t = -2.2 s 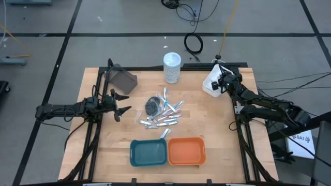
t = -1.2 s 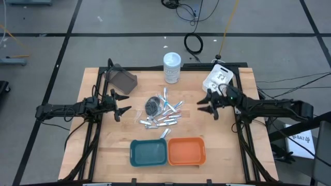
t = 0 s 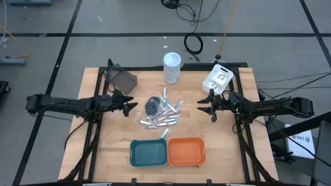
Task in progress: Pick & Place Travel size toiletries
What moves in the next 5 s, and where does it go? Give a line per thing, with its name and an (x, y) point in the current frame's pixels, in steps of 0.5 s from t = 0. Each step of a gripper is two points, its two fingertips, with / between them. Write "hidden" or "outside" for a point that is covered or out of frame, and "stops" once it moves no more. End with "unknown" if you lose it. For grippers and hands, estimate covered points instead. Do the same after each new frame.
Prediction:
bagged black round item: (152, 108) (152, 108) (152, 108) (152, 108) (152, 108) (152, 106) (150, 105) (149, 104) (150, 102) (155, 100) (171, 98)
robot's left gripper: (135, 98)/(139, 104) (148, 100)/(153, 108) (149, 102)/(154, 109) (151, 105)/(154, 110) (153, 108)/(153, 108) (156, 103)/(156, 103) (151, 98)/(151, 98) (149, 99)/(149, 99) (145, 103)/(145, 103) (155, 100)/(155, 100) (173, 96)/(173, 96)
robot's right gripper: (197, 107)/(197, 103) (197, 107)/(197, 102) (197, 107)/(197, 102) (197, 107)/(197, 103) (197, 107)/(197, 103) (197, 108)/(197, 103) (197, 108)/(197, 103) (197, 108)/(197, 103) (197, 108)/(197, 103) (196, 105)/(196, 101) (185, 106)/(185, 100)

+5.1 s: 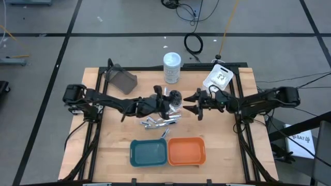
bagged black round item: (175, 98) (176, 98) (176, 98) (176, 97) (181, 120) (183, 141) (187, 149) (189, 151) (186, 151) (183, 152) (183, 152)
robot's left gripper: (175, 96)/(175, 96) (176, 97)/(176, 97) (177, 98)/(177, 98) (175, 96)/(178, 102) (155, 87)/(161, 99) (152, 90)/(157, 99) (148, 94)/(153, 102) stops
robot's right gripper: (183, 106)/(183, 100) (177, 106)/(176, 100) (177, 103)/(177, 102) (177, 100)/(177, 99) (181, 119)/(181, 118) (187, 141)/(186, 140) (191, 149)/(191, 148) (195, 153)/(193, 150) (196, 157)/(192, 152) (191, 151)/(187, 146) (180, 129)/(178, 124)

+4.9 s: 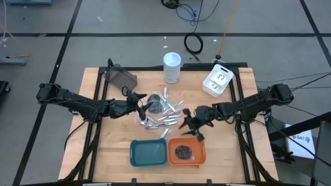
bagged black round item: (155, 106) (155, 106) (155, 106) (155, 106) (155, 106) (154, 105) (154, 105) (160, 110) (166, 115) (169, 117) (169, 117)
robot's left gripper: (148, 95)/(153, 102) (145, 93)/(150, 100) (150, 97)/(153, 101) (152, 105)/(155, 109) (149, 104)/(152, 109) (150, 107)/(150, 107) (154, 105)/(154, 105) (164, 112)/(164, 112) (166, 116)/(166, 116) stops
robot's right gripper: (181, 134)/(179, 129) (177, 111)/(177, 106) (177, 110)/(177, 105) (178, 111)/(178, 106) (178, 112)/(178, 108) (178, 112)/(178, 108) (178, 112)/(178, 108) (179, 113)/(178, 108) (176, 110)/(175, 105) (176, 121)/(173, 111) (172, 121)/(170, 113)

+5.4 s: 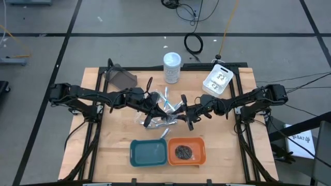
bagged black round item: (170, 117) (171, 117) (181, 135) (189, 153) (187, 151) (188, 152) (191, 151) stops
robot's left gripper: (167, 115)/(167, 115) (168, 108)/(168, 112) (159, 95)/(162, 105) (156, 96)/(160, 105) (156, 96)/(160, 105) (156, 96)/(160, 105) (153, 94)/(158, 101) (148, 94)/(153, 99) (149, 96)/(153, 101) (150, 99)/(151, 101) (152, 98)/(152, 98)
robot's right gripper: (171, 117)/(171, 115) (172, 117)/(171, 116) (192, 135)/(192, 134) (190, 151)/(189, 150) (189, 152)/(188, 150) (190, 154)/(186, 148) (189, 147)/(185, 141) (189, 135)/(186, 128) (189, 128)/(187, 123) stops

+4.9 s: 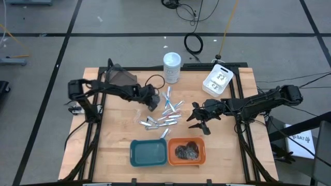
bagged black round item: (155, 99) (158, 101) (162, 102) (165, 102) (166, 103) (166, 104) (165, 104) (167, 107) (176, 126) (186, 149) (191, 151)
robot's left gripper: (151, 100)/(151, 100) (156, 97)/(156, 97) (159, 101)/(159, 101) (162, 102)/(162, 102) (163, 103)/(163, 103) (164, 104)/(164, 104) (164, 104)/(164, 104) (161, 99)/(164, 109) (147, 92)/(153, 102) (150, 94)/(156, 101) (153, 95)/(158, 102)
robot's right gripper: (189, 128)/(187, 122) (189, 127)/(186, 122) (185, 120)/(184, 114) (180, 108)/(180, 100) (169, 109)/(169, 100) (169, 105)/(169, 100) (169, 105)/(169, 104) (169, 103)/(169, 103) (183, 126)/(183, 126) (191, 147)/(190, 146) (197, 156)/(194, 152)

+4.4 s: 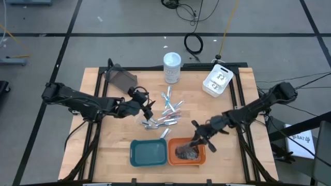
bagged black round item: (185, 148) (190, 150) (192, 153) stops
white and blue toothpaste tube: (169, 102) (169, 102) (169, 102) (169, 102) (169, 102) (169, 102) hidden hidden (160, 103) (160, 103) (160, 98)
robot's left gripper: (150, 93)/(155, 101) (152, 95)/(158, 102) (153, 95)/(158, 102) (153, 95)/(158, 102) (159, 95)/(163, 101) (166, 96)/(171, 102) (164, 100)/(170, 105) (163, 98)/(169, 104) (163, 93)/(168, 101) (160, 92)/(165, 100) (158, 91)/(163, 99)
robot's right gripper: (190, 146)/(190, 145) (196, 154)/(194, 150) (198, 157)/(192, 150) (199, 156)/(193, 150) (188, 119)/(188, 111) (188, 111)/(189, 104) (188, 111)/(189, 105) (186, 109)/(187, 103) (179, 107)/(178, 102) (174, 106)/(174, 102) (180, 107)/(180, 107)

